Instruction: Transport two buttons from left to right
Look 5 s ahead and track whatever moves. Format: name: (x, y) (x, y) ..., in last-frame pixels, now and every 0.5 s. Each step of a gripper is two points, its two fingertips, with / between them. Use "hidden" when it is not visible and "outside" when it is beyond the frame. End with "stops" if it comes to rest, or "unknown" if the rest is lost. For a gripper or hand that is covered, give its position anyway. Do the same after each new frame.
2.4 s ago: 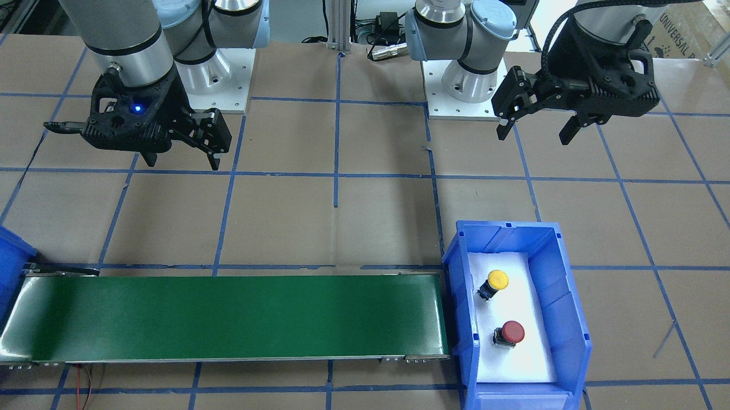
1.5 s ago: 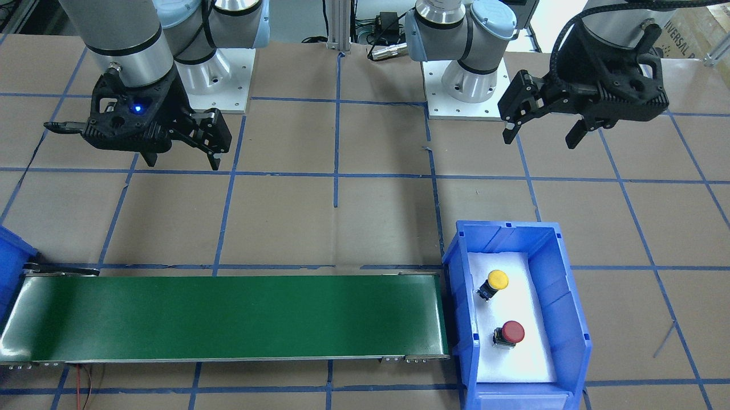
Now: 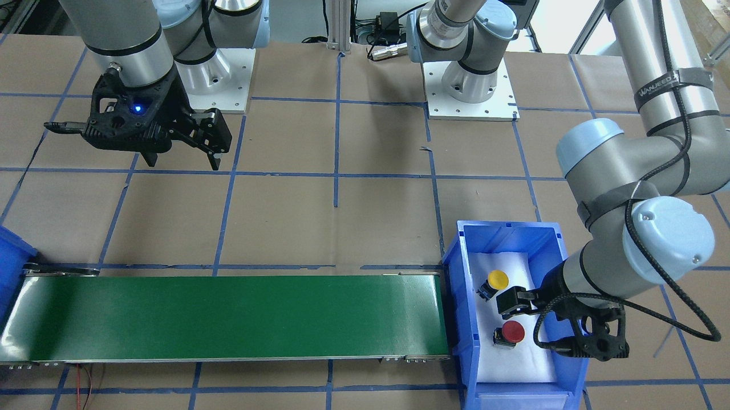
red push button: (509, 334) (509, 334) (509, 334) (511, 331) (521, 319) (532, 307) (516, 303) (469, 307) (423, 311) (394, 313) (391, 314)
robot's left gripper: (555, 314)/(505, 313) (545, 333)/(498, 334) (537, 337)/(492, 338) (531, 331)/(490, 333) (519, 332)/(501, 333) (534, 328)/(515, 329) (536, 273)/(515, 275) (471, 263)/(449, 266) (419, 298)/(399, 301) (400, 309)/(380, 311) (398, 309)/(378, 312)

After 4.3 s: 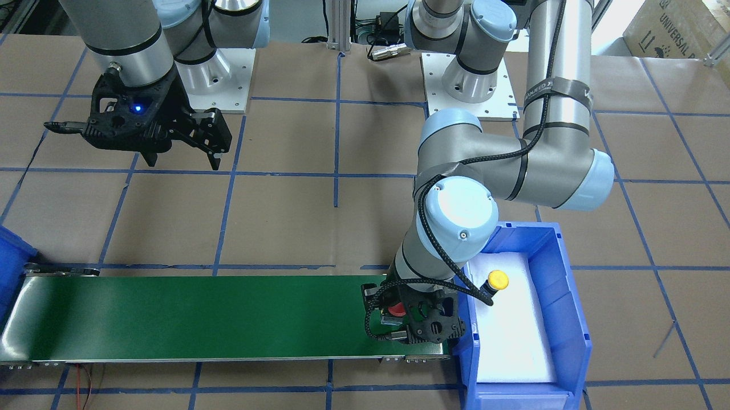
red push button: (395, 313) (392, 314) (390, 314) (385, 314) (377, 314) (369, 313) (361, 313) (353, 313) (345, 313) (336, 313) (327, 313)
robot's left gripper: (404, 305)/(385, 308) (398, 309)/(379, 312) (404, 307)/(372, 312) (418, 301)/(369, 308) (499, 303)/(447, 309) (552, 301)/(504, 303) (534, 287)/(494, 291) (521, 279)/(484, 285) (513, 277)/(477, 284) stops

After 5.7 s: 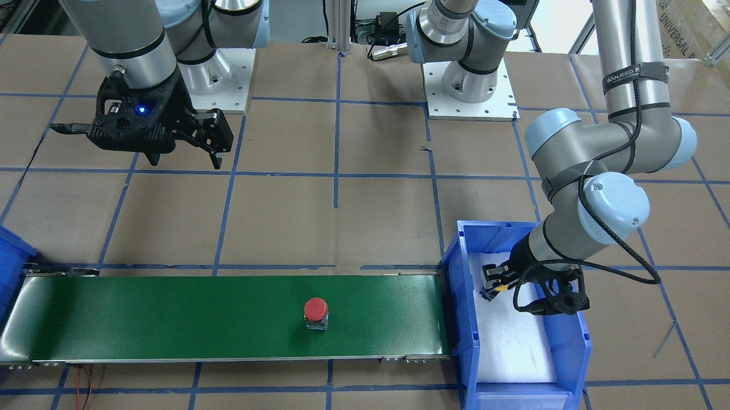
red push button: (316, 313) (309, 314) (301, 314) (293, 314) (285, 314) (277, 314) (269, 314) (261, 314) (253, 314) (245, 314) (238, 314)
yellow push button: (495, 286) (506, 268) (487, 272) (449, 289) (414, 306) (409, 315) (403, 324) (396, 326) (388, 325) (380, 323) (373, 323)
robot's left gripper: (505, 285)/(487, 287) (522, 267)/(503, 270) (497, 253)/(476, 255) (454, 271)/(433, 273) (427, 301)/(407, 305) (423, 320)/(402, 323) (427, 319)/(398, 325) (451, 301)/(402, 307) (497, 233)/(443, 234) (552, 161)/(498, 162) (557, 125)/(504, 128)
robot's right gripper: (217, 164)/(159, 161) (217, 164)/(159, 161) (213, 165)/(155, 162) (208, 166)/(148, 165) (203, 168)/(144, 167) (204, 169)/(145, 168) (204, 168)/(145, 167) (205, 167)/(146, 167) (188, 173)/(128, 171) (134, 217)/(73, 213) (89, 302)/(29, 295)

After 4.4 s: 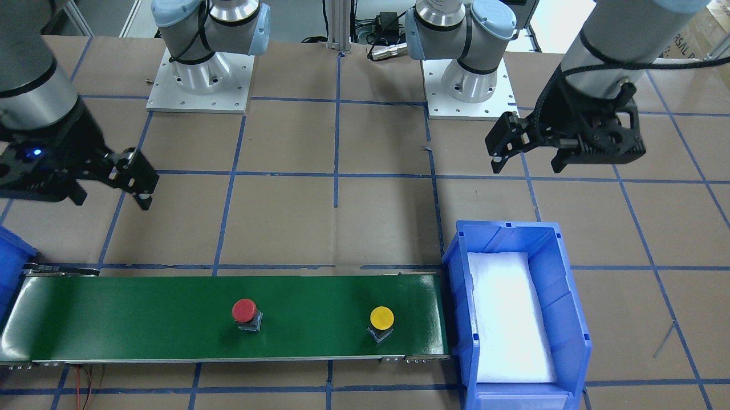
red push button: (246, 314) (239, 314) (231, 314) (223, 314) (215, 314) (206, 315) (198, 315) (190, 315) (182, 315) (174, 315) (166, 315)
yellow push button: (381, 323) (374, 323) (366, 323) (358, 323) (350, 323) (343, 323) (335, 323) (327, 323) (318, 323) (310, 323) (302, 324)
robot's left gripper: (548, 170)/(493, 171) (558, 126)/(505, 128) (553, 124)/(501, 128) stops
robot's right gripper: (145, 207)/(83, 203) (90, 298)/(30, 290) (96, 312)/(40, 310) (105, 310)/(51, 312) (103, 314)/(49, 315) (102, 313)/(47, 315) (101, 314)/(46, 315) (102, 312)/(47, 315) (102, 306)/(45, 313) (102, 291)/(44, 317) (99, 287)/(53, 331)

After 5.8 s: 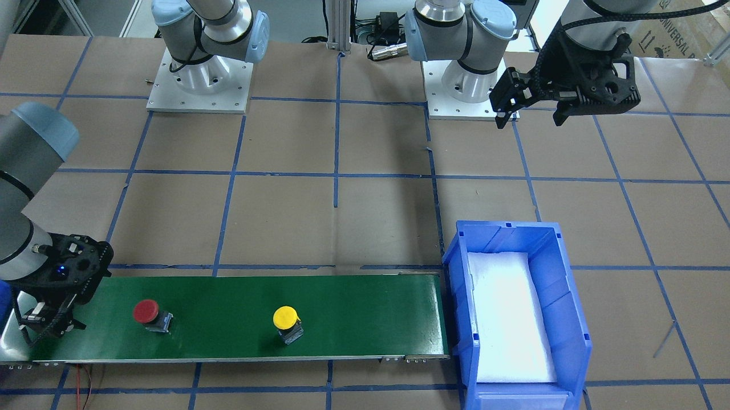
red push button: (152, 315) (143, 315) (134, 315) (126, 316) (118, 316) (110, 316) (102, 317) (94, 317) (86, 318) hidden hidden
yellow push button: (287, 325) (278, 325) (270, 325) (262, 325) (254, 325) (246, 325) (238, 325) (229, 325) (221, 326) (213, 326) (205, 326)
robot's right gripper: (106, 278)/(81, 327) (108, 272)/(90, 321) (95, 277)/(81, 326) (88, 293)/(69, 345) (94, 294)/(76, 345) (97, 292)/(78, 342) (98, 292)/(79, 342) (98, 293)/(80, 342) (86, 307)/(77, 330) (65, 311)/(56, 331) outside

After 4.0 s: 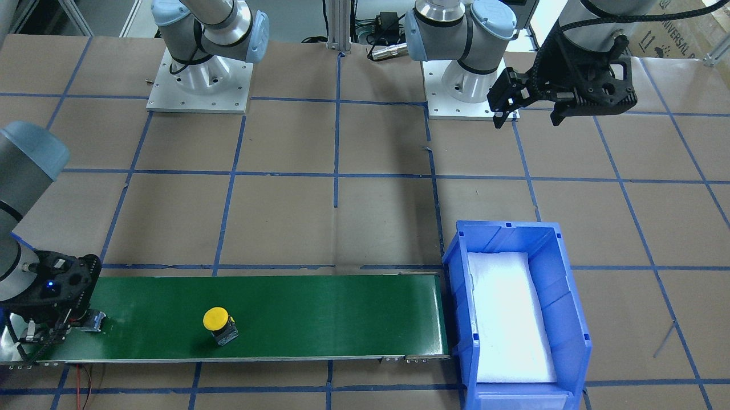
yellow push button: (220, 326) (212, 326) (205, 326) (196, 326) (187, 326) (178, 326) (171, 326) (164, 326) (156, 326) (148, 327) (140, 327)
robot's right gripper: (85, 307)/(76, 330) (61, 311)/(52, 331) outside outside outside outside outside outside outside (47, 286)/(22, 337) (70, 285)/(49, 335)

